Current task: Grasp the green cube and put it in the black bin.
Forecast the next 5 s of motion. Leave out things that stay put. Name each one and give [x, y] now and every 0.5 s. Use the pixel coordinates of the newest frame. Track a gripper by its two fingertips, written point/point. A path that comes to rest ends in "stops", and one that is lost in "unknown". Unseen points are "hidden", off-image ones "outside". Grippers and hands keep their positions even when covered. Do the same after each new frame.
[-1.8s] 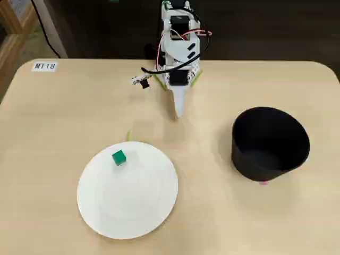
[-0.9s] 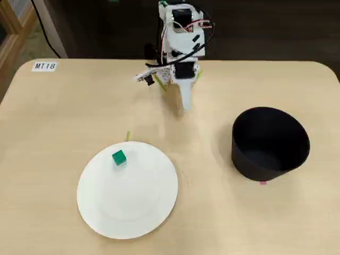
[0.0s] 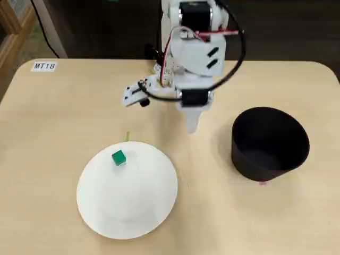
green cube: [120, 158] [120, 158] [120, 158] [120, 158] [120, 158] [120, 158] [120, 159] [113, 161] [155, 140] [217, 125] [268, 118]
white robot gripper: [191, 133]/[191, 130] [142, 144]/[145, 140] [112, 144]/[125, 136] [106, 148]/[126, 134] [107, 160]/[128, 141] [107, 168]/[128, 149] [113, 168]/[127, 156] [107, 168]/[120, 158] [158, 151]/[158, 140] [224, 134]/[216, 125] [280, 123]/[263, 115]

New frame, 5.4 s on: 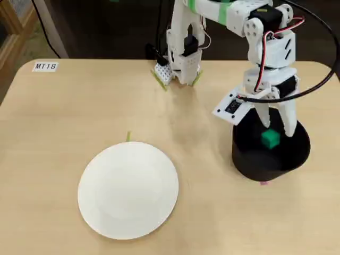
green cube: [270, 139] [270, 149] stops
white robot gripper: [290, 136]/[267, 127] [245, 124]/[243, 122] [180, 115]/[179, 113] [176, 119]/[176, 116] stops

